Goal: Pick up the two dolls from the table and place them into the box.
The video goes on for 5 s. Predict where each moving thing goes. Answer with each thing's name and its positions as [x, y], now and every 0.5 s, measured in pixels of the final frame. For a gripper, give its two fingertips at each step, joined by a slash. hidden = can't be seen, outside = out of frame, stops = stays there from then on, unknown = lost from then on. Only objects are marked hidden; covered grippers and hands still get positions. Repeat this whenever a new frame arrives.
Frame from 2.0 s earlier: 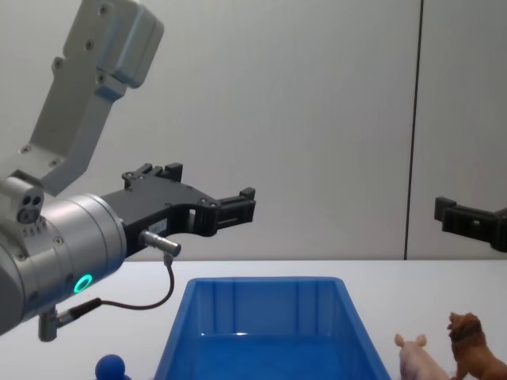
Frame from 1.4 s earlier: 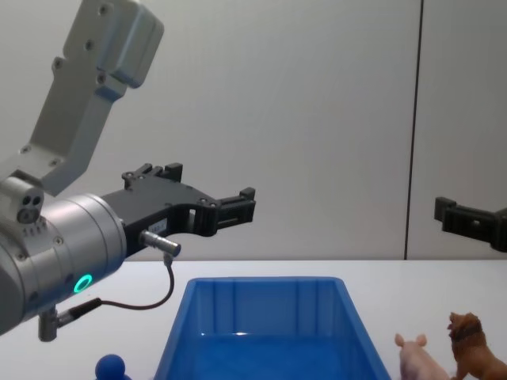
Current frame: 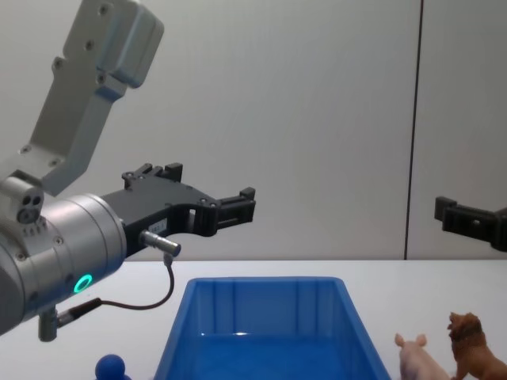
brown toy lion: [482, 359] [482, 359] [482, 359] [482, 359] [482, 359] [482, 349] [456, 298] [390, 238] [303, 265] [246, 371] [246, 372]
robot's right gripper: [438, 210]/outside [444, 240]/outside [456, 297]/outside [462, 345]/outside [466, 373]/outside [474, 378]/[500, 374] [454, 315]/[476, 310] [386, 249]/[406, 242] [296, 260]/[319, 251] [269, 274]/[318, 253] [306, 271]/[368, 248]

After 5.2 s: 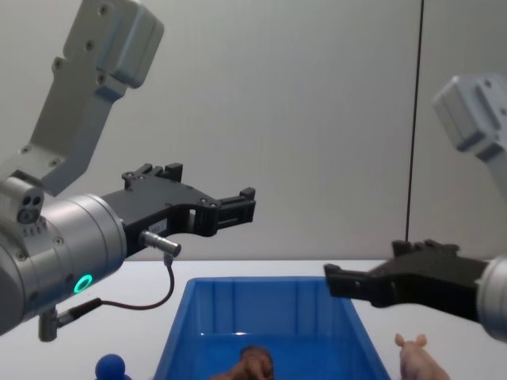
pink toy pig: [422, 369] [422, 369] [422, 369] [421, 369] [418, 364] [422, 335] [380, 274] [319, 310] [294, 348] stops
robot's right gripper: [328, 276]/[392, 253] [372, 323]/[440, 297] [385, 360]/[453, 333] outside/[439, 361] outside [407, 357]/[432, 350] [369, 284]/[393, 277] [303, 260]/[335, 252] [284, 263]/[341, 250] [338, 263]/[401, 253] [382, 259]/[448, 252]

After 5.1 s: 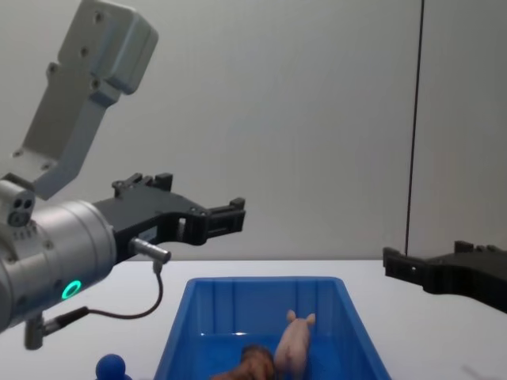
blue rounded toy figure: [113, 378] [113, 378] [113, 378] [113, 378] [113, 378] [113, 378] [117, 373] [126, 346] [145, 298] [197, 260] [237, 241]
robot's left gripper: [168, 184]/[235, 208] [119, 232]/[187, 253] [66, 295]/[135, 312] [58, 329]/[124, 342] [71, 340]/[135, 351] [82, 362]/[133, 371] [104, 362]/[125, 367] [121, 329]/[135, 333] [141, 282]/[150, 286] [200, 239]/[205, 242] [250, 223]/[256, 226]
robot's right gripper: [386, 259]/[452, 252] [396, 259]/[463, 252] [399, 258]/[466, 251] stops

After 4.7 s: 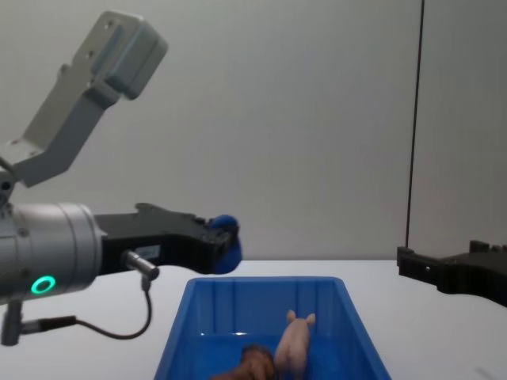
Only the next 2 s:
blue rounded toy figure: [221, 245] [248, 238] [264, 234] hidden hidden
robot's left gripper: [225, 230]/[231, 233] [258, 221]/[264, 224] [269, 218]/[274, 221] [268, 214]/[286, 224] [256, 206]/[305, 231]

